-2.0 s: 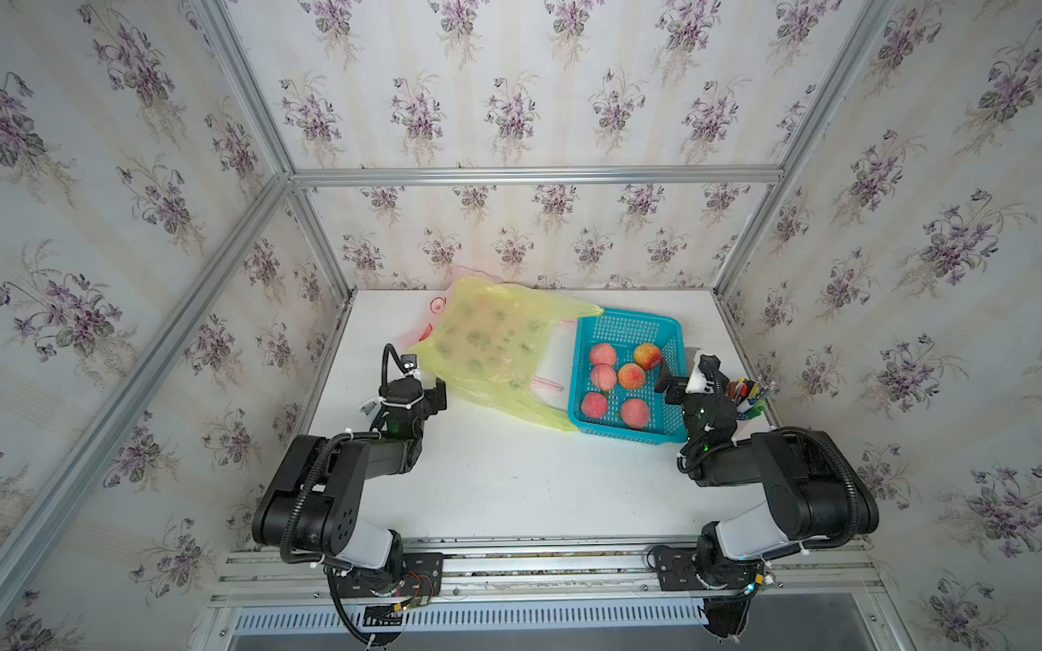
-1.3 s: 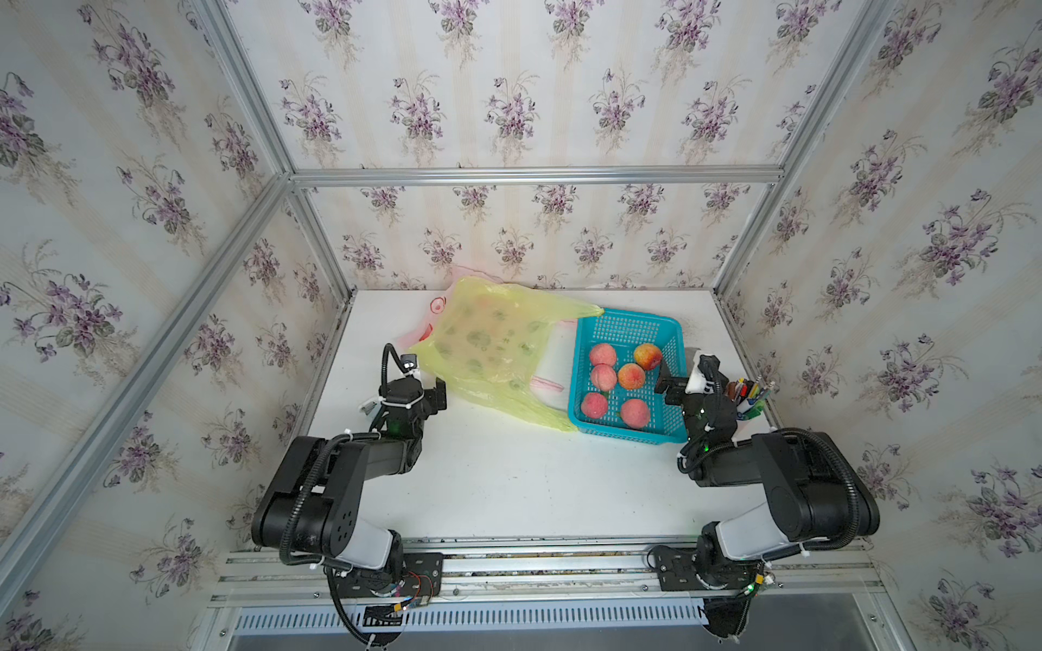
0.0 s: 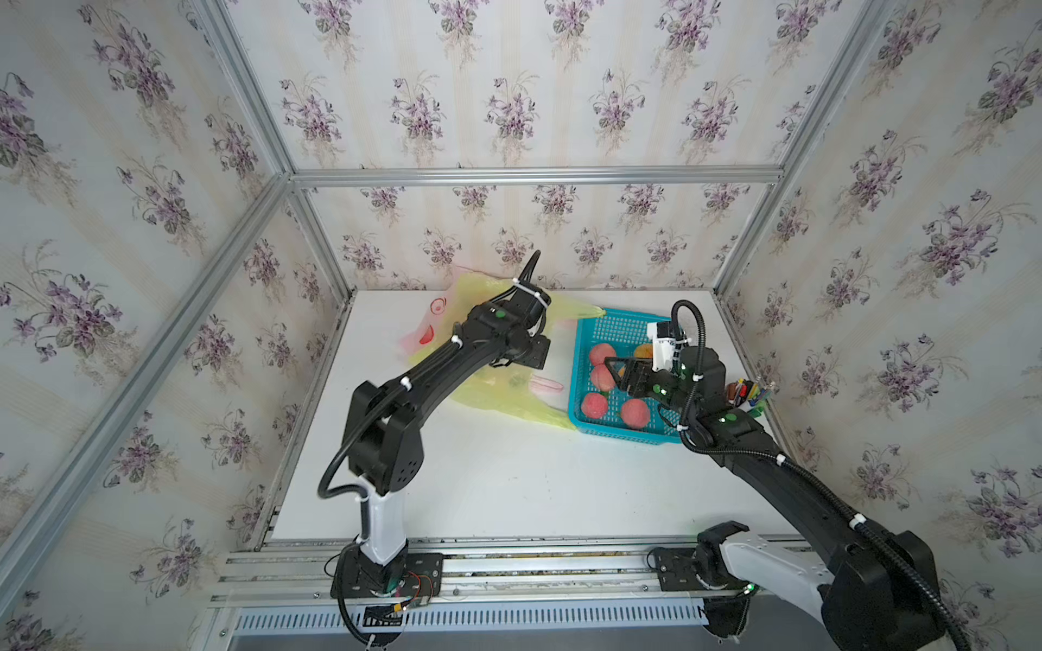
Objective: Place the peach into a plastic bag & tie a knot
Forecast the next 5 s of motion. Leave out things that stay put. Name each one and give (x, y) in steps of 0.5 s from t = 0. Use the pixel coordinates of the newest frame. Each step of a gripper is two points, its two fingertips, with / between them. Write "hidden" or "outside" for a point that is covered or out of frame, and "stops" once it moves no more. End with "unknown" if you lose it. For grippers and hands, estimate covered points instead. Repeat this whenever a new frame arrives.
yellow plastic bag: (493, 345) (493, 345) (494, 345) (501, 349) (512, 377) (512, 382) (514, 379) (518, 380) stops
orange-red peach: (632, 376) (632, 376) (632, 376) (632, 376) hidden hidden (632, 376) (634, 369) (637, 361) (629, 358) (573, 374)
robot's left gripper: (513, 350)/(539, 357) (520, 345)/(542, 355) (522, 350)/(530, 354) (518, 330)/(519, 330) (518, 343)/(518, 343) (523, 361)/(524, 361) (507, 341)/(507, 341) (498, 356)/(498, 356) (520, 356)/(520, 356) (532, 347)/(532, 347) (533, 349)/(533, 349)
robot's right gripper: (607, 359)/(627, 360) (608, 368)/(633, 370) (610, 370)/(634, 372) (611, 360)/(635, 363) (605, 370)/(640, 374) (608, 377)/(644, 380) (620, 386)/(657, 391) (613, 371)/(646, 378) (619, 375)/(639, 379) (627, 354)/(646, 358) (565, 340)/(580, 342)

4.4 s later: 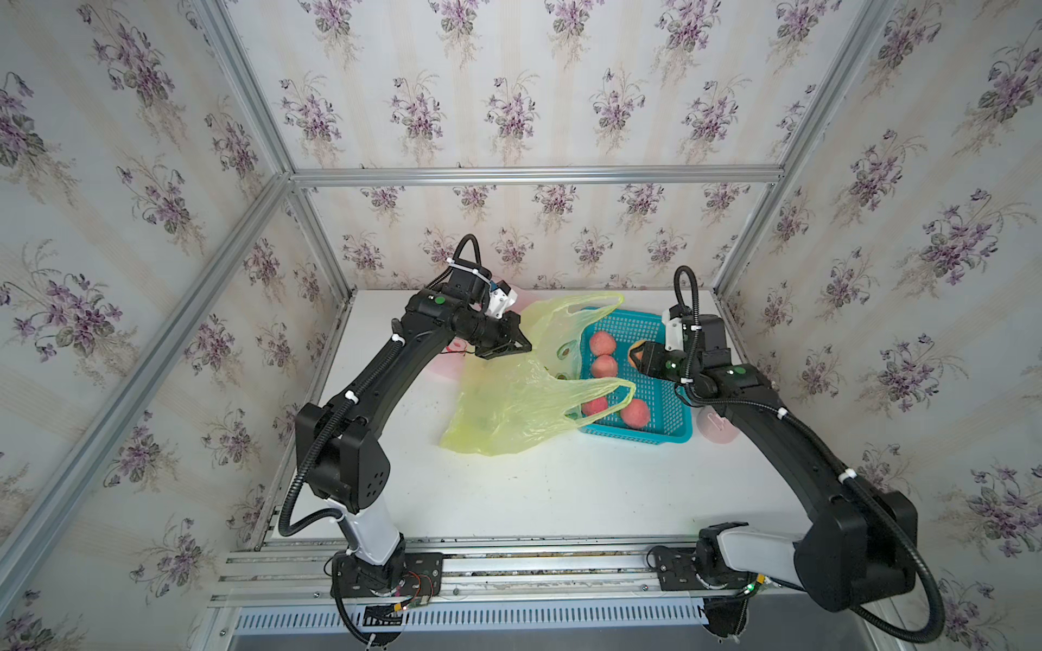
orange-red peach: (640, 355) (584, 371) (528, 386) (472, 402) stops
pink peach: (604, 368) (604, 368) (604, 368) (604, 368) (604, 368) (605, 372) (573, 383) (531, 396) (498, 407) stops
robot's right gripper: (632, 354)/(652, 358) (577, 340)/(593, 342) (548, 344)/(571, 348) (617, 359)/(644, 367) (599, 362)/(625, 371) (598, 363)/(616, 370) (601, 361)/(618, 367) (543, 351)/(564, 356) (586, 355)/(608, 358) (621, 398)/(652, 405) (619, 399)/(655, 408)

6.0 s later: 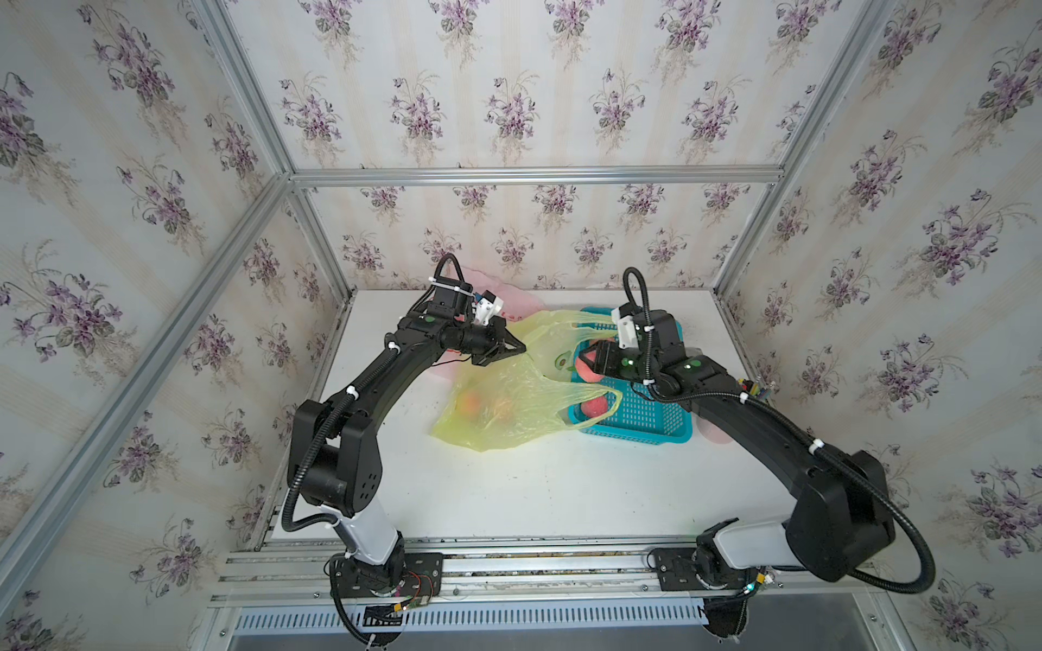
pink peach: (589, 366) (523, 397) (518, 400) (518, 400) (516, 396) (510, 388) (502, 378) hidden hidden hidden hidden
robot's left gripper: (525, 349)/(525, 348) (523, 351)/(524, 350) (520, 351)/(520, 350) (520, 352)/(520, 352) (519, 351)/(520, 351) (490, 338)/(512, 341) (471, 337)/(505, 357) (498, 329)/(525, 346) (504, 341)/(505, 341) stops
robot's right gripper: (583, 355)/(600, 359) (538, 349)/(562, 355) (598, 371)/(621, 372) (604, 395)/(621, 397) (604, 390)/(606, 391) (563, 345)/(564, 345) (508, 325)/(509, 325) (499, 326)/(500, 325) (499, 318)/(505, 317) (600, 318)/(634, 323) (597, 308)/(622, 315)

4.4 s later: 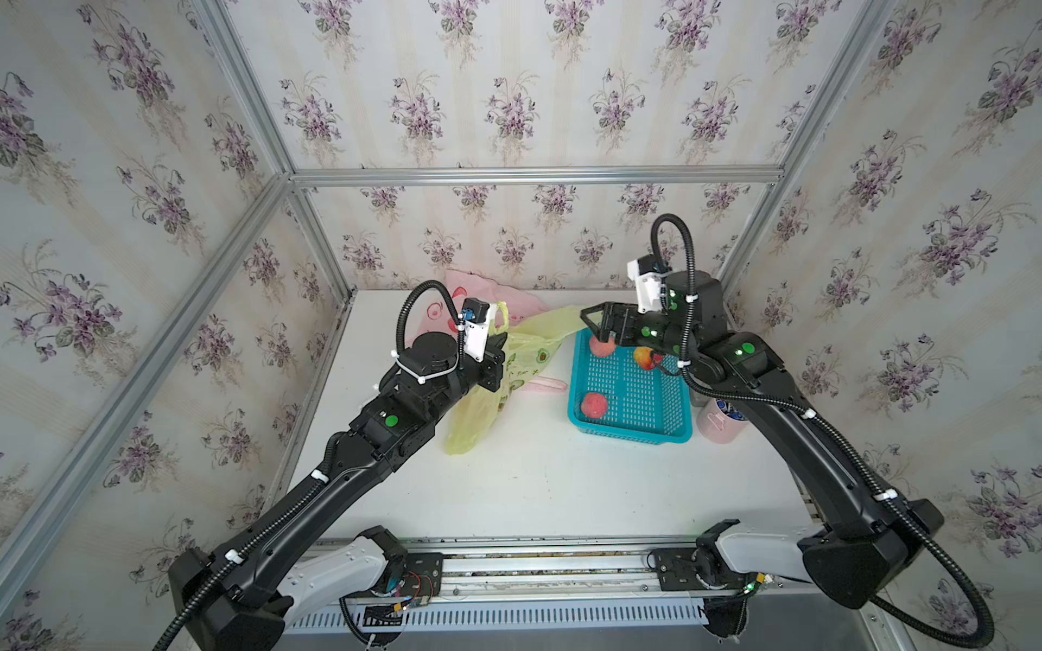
yellow plastic bag: (505, 368) (505, 368) (505, 367) (507, 382) (509, 404) (511, 404) (515, 409) (515, 408) (514, 403) (508, 387) (505, 381)
orange-red peach: hidden hidden hidden hidden (495, 439) (497, 439) (497, 439) (496, 439) (493, 435) (483, 419) (481, 404)
pink peach: hidden hidden hidden hidden (521, 436) (523, 436) (524, 436) (524, 436) (522, 432) (512, 420) (508, 411)
robot's left gripper: (505, 334)/(505, 335) (506, 337)/(506, 338) (506, 336)/(507, 336) (493, 346)/(494, 346) (506, 343)/(506, 343) (517, 348)/(517, 349) (519, 351)/(519, 352) (519, 351)/(519, 351) (494, 350)/(511, 360) (477, 330)/(507, 343) (483, 322)/(497, 327)
robot's right gripper: (583, 313)/(615, 315) (600, 309)/(628, 316) (598, 312)/(612, 317) (553, 290)/(553, 289) (534, 327)/(535, 327) (530, 352)/(551, 343) (518, 310)/(535, 303) (507, 306)/(514, 303) (509, 301)/(510, 301) (490, 289)/(491, 289) (485, 290)/(485, 290)

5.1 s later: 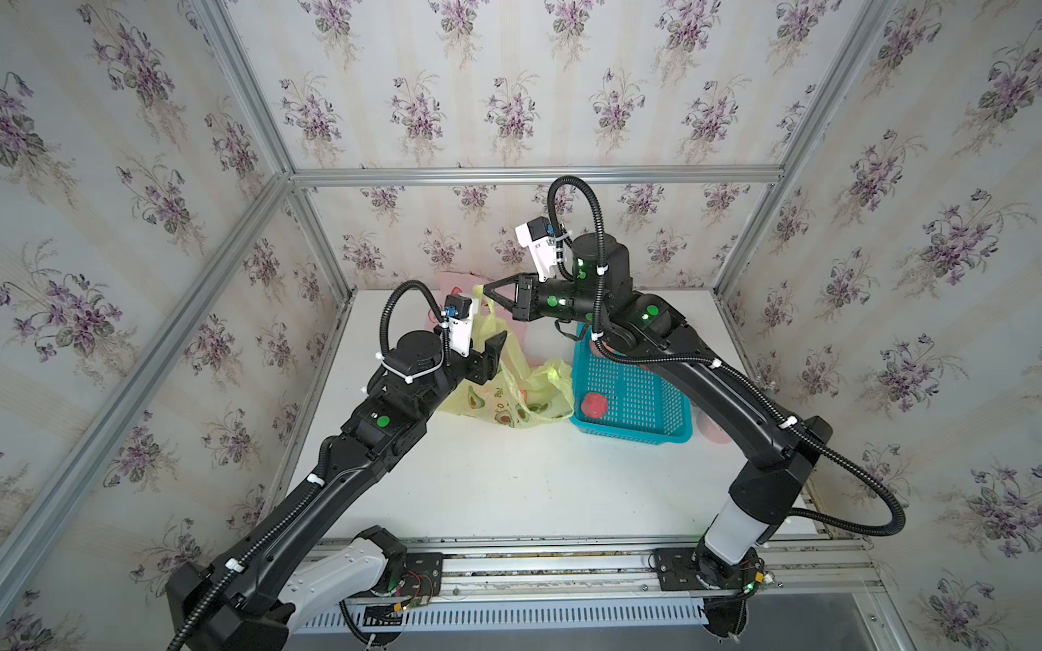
yellow plastic bag: (505, 379) (506, 383) (506, 382) (508, 374) (506, 376) (506, 377) (505, 380) (508, 398) (510, 412) stops
orange-red peach: (480, 400) (480, 404) (482, 405) (482, 402) (482, 402) (481, 404) (481, 410) (489, 433) (495, 450) stops
pink peach: (506, 409) (508, 411) (510, 410) (510, 407) (510, 407) (509, 409) (509, 416) (517, 434) (523, 448) stops
pink peach: (524, 395) (524, 397) (526, 395) (526, 391) (526, 391) (525, 392) (524, 398) (528, 412) (531, 421) stops
robot's left gripper: (474, 322)/(504, 333) (467, 313)/(497, 326) (485, 331)/(496, 336) (493, 325)/(493, 325) (489, 324)/(490, 324) (491, 325)/(493, 326) (494, 332)/(496, 333) (516, 366)/(517, 367) (513, 363)/(517, 366) (511, 361)/(526, 374) (519, 361)/(528, 369)
robot's right gripper: (485, 289)/(486, 289) (485, 296)/(486, 296) (495, 286)/(495, 286) (532, 286)/(557, 280) (568, 345)/(597, 331) (569, 331)/(578, 326) (558, 323)/(559, 322) (515, 345)/(515, 345) (501, 340)/(501, 339) stops

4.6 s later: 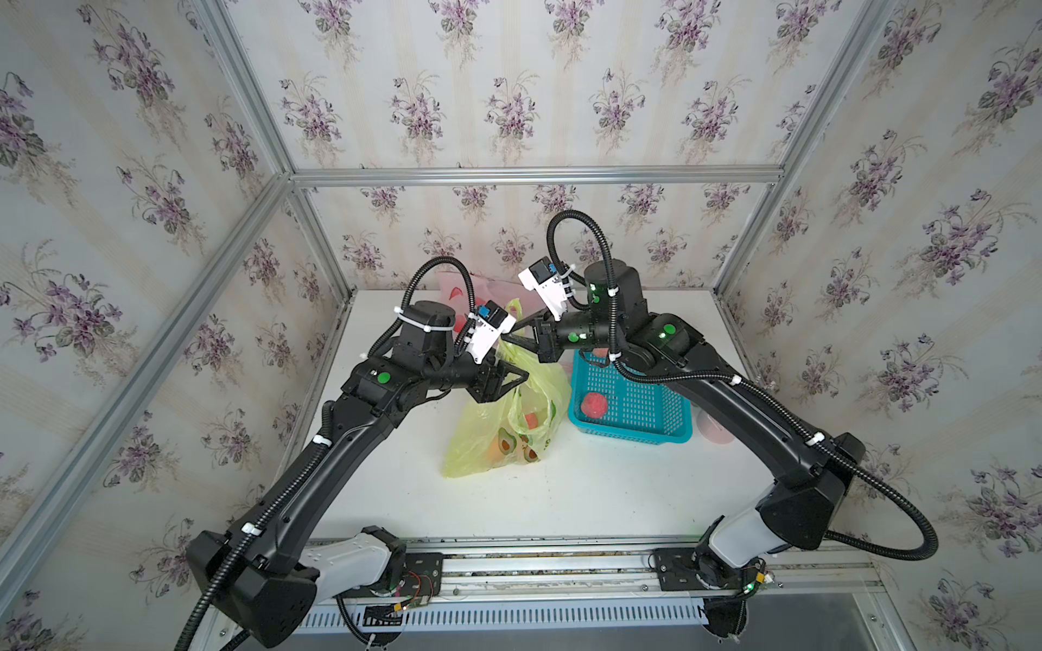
robot's left gripper: (513, 362)/(527, 376) (520, 361)/(527, 367) (524, 361)/(524, 362) stops
robot's right gripper: (502, 335)/(503, 335) (499, 344)/(499, 344) (527, 331)/(539, 322) (526, 306)/(540, 301) (523, 302)/(525, 301) (547, 330)/(548, 330) (533, 391)/(534, 390) (536, 336)/(550, 330) (520, 300)/(536, 298) (520, 304)/(528, 303) (541, 336)/(542, 335)

